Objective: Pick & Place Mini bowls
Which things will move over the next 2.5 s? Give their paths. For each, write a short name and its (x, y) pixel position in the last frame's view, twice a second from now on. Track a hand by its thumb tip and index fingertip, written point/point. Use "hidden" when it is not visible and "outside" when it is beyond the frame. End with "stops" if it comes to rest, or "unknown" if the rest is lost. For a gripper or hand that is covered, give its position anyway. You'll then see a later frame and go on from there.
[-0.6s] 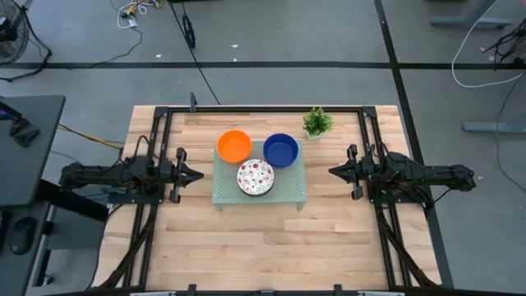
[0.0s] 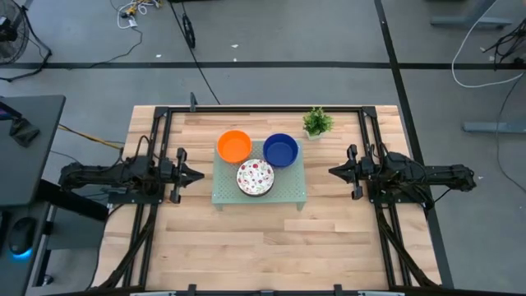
human hand: outside outside outside (31, 252)/(12, 235) (30, 237)/(16, 222) (30, 237)/(16, 222)

